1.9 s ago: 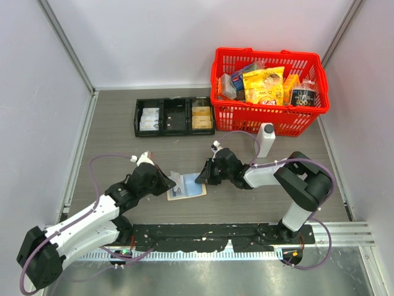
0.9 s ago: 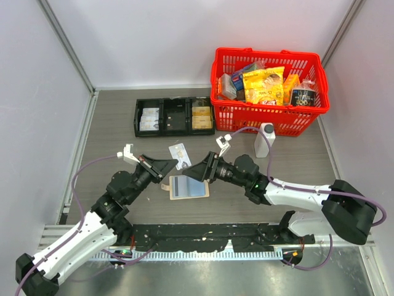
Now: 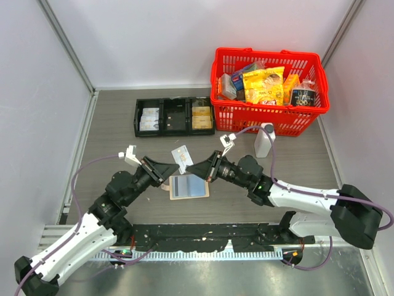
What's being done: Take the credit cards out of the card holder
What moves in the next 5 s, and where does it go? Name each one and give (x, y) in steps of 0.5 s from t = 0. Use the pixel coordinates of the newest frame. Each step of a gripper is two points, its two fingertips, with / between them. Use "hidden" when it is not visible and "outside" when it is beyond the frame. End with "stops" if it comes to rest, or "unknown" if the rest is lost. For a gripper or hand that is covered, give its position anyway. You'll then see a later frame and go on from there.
white credit card: (183, 159) (191, 165) (194, 178) (194, 180) (188, 170) (152, 135) (150, 117) stops
robot's left gripper: (176, 166)/(178, 164) (164, 168)/(178, 170) (180, 173)/(189, 180) (188, 180)/(191, 184) (185, 176)/(185, 176) (150, 140)/(150, 140) (151, 112)/(151, 112) (153, 118)/(155, 117) (138, 113)/(145, 110) (151, 163)/(160, 160) (165, 188)/(169, 187)
robot's right gripper: (188, 167)/(188, 167) (198, 173)/(198, 173) (202, 185)/(202, 185) (202, 186)/(202, 186) (201, 184)/(209, 174) (211, 175)/(225, 168) (214, 176)/(229, 170) (215, 176)/(229, 170) (215, 178)/(230, 172) (212, 178)/(227, 172) (198, 186)/(213, 178)

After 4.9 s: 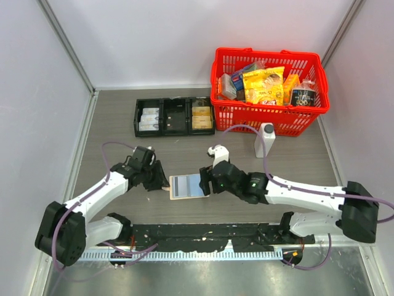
robot's left gripper: (163, 187)/(169, 185) (172, 193)/(172, 193) (170, 197)/(171, 197) stops
robot's right gripper: (200, 185)/(216, 178) (185, 191)/(200, 183) (177, 194)/(192, 185) (179, 194)/(193, 185) (179, 193)/(194, 184) (179, 192)/(194, 183) (181, 191)/(195, 183) (180, 191)/(194, 183) (184, 188)/(198, 181) (190, 184)/(204, 176) (177, 189)/(192, 180)

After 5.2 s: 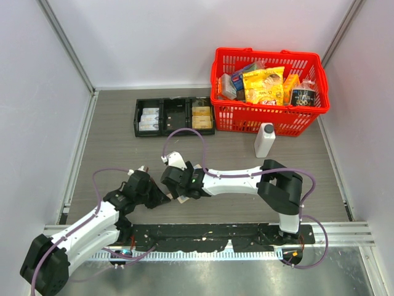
robot's left gripper: (169, 199)/(169, 199) (169, 199)/(169, 199) (169, 201)/(169, 201) (170, 201)/(170, 201) (170, 202)/(170, 202) (162, 192)/(163, 192) (156, 178)/(166, 173) (175, 178)/(182, 174) (180, 184)/(185, 180) (185, 182)/(188, 180) (187, 179)/(188, 179)
robot's right gripper: (176, 189)/(190, 181) (177, 191)/(191, 182) (180, 187)/(195, 179) (184, 182)/(199, 173) (189, 180)/(204, 172) (195, 182)/(209, 176) (199, 177)/(200, 177) stops

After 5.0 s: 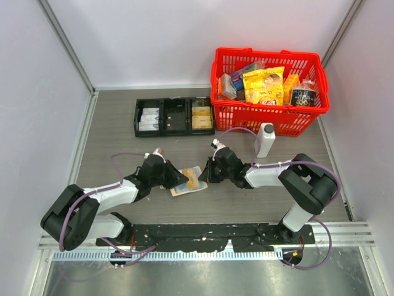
gold credit card: (191, 179) (189, 179) (182, 181) (174, 180) (178, 170) (184, 165) (187, 165) (193, 170) (196, 178) (196, 174) (194, 153)
robot's left gripper: (187, 179)/(188, 179) (186, 179)/(186, 179) (178, 183)/(178, 183) (170, 181)/(170, 181) (176, 169)/(176, 169) (181, 164)/(181, 164) (180, 168)/(181, 167) (177, 164)/(187, 166) (185, 172)/(190, 176) (189, 178)/(189, 178) (190, 155)/(190, 155)
robot's right gripper: (200, 179)/(200, 179) (199, 179)/(199, 179) (198, 179)/(199, 179) (199, 179)/(201, 179) (192, 174)/(201, 174) (188, 168)/(192, 170) (191, 168)/(191, 168) (197, 173)/(197, 173) (202, 181)/(202, 181) (203, 180)/(203, 180) (211, 167)/(224, 163)

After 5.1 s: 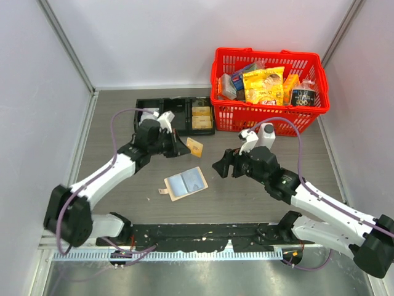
gold credit card: (194, 147) (198, 133) (202, 120) stops
robot's left gripper: (190, 150)/(190, 150) (202, 118)/(202, 118) (196, 123)/(201, 121) (178, 123)/(186, 121) (161, 170)/(171, 168) (162, 186)/(170, 184) (163, 192)/(167, 191) (165, 192)/(169, 191) (169, 192)/(172, 192) (168, 192)/(170, 191) (165, 192)/(168, 192)
robot's right gripper: (213, 165)/(227, 161) (221, 161)/(237, 158) (223, 161)/(239, 157) (222, 166)/(238, 163) (204, 176)/(219, 172) (194, 182)/(208, 179) (193, 186)/(204, 183) (193, 187)/(203, 184) (192, 186)/(196, 184) (191, 184)/(201, 181) (192, 186)/(202, 183)

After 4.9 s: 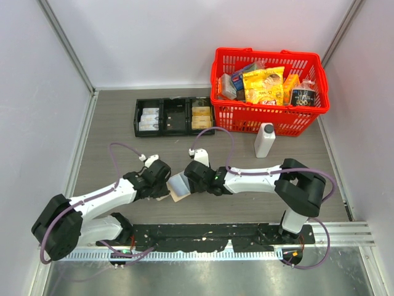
beige card holder with clear sleeves: (185, 183) (187, 181) (190, 180) stops
robot's left gripper: (165, 192)/(168, 192) (168, 192)/(170, 191) (173, 192)/(175, 191) (170, 192)/(173, 191) (174, 182)/(179, 180) (188, 180)/(193, 177) (189, 179)/(194, 176) (189, 179)/(192, 177) stops
robot's right gripper: (192, 186)/(202, 183) (192, 186)/(199, 184) (185, 185)/(190, 183) (181, 186)/(191, 182) (201, 167)/(205, 166) (202, 174)/(206, 173) (201, 176)/(203, 175) stops

